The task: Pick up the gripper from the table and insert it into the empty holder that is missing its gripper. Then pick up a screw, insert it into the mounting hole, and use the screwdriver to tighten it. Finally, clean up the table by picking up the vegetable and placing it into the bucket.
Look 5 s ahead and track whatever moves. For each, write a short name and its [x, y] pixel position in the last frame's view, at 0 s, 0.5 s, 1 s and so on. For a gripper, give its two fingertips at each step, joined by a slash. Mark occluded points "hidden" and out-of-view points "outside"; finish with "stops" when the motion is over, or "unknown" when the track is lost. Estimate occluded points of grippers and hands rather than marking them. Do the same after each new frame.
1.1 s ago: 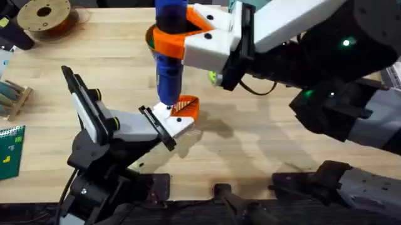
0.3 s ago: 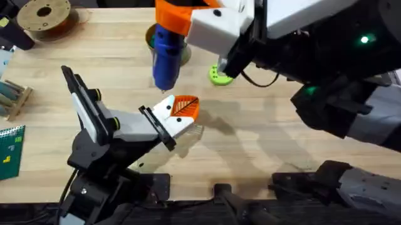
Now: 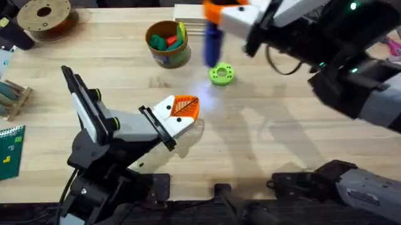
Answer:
blue electric screwdriver: [216, 14] hidden hidden hidden hidden [288, 51] stops
green toy vegetable: hidden hidden hidden hidden hidden hidden [179, 117] [179, 117] [179, 117] [179, 110] [180, 96]
left gripper: [197, 97]/[199, 99] [197, 97]/[199, 99] [197, 97]/[199, 99] [182, 91]/[195, 99] [167, 84]/[192, 100] [153, 78]/[187, 99] [157, 94]/[184, 115] [163, 103]/[185, 122] [174, 110]/[184, 122] [175, 106]/[183, 115] [173, 92]/[181, 101]
right gripper: [204, 10]/[212, 0] [268, 51]/[271, 38] [266, 59]/[266, 41] [258, 58]/[269, 41] [251, 58]/[272, 40] [245, 58]/[274, 40] [245, 58]/[274, 40] [245, 60]/[276, 42] [245, 60]/[276, 42] [247, 61]/[278, 42] [251, 62]/[284, 43]

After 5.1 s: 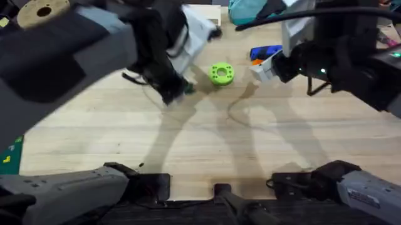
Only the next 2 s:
green toy vegetable: [180, 92] [169, 49] [158, 22] [160, 37] [162, 41]
left gripper: [172, 88]/[180, 97] [162, 46]/[171, 54] [153, 20]/[163, 27] [155, 31]/[169, 37] [139, 20]/[173, 26]
right gripper: [252, 63]/[285, 44] [257, 63]/[292, 45] [257, 61]/[294, 44] [257, 61]/[294, 44] [261, 54]/[299, 38]

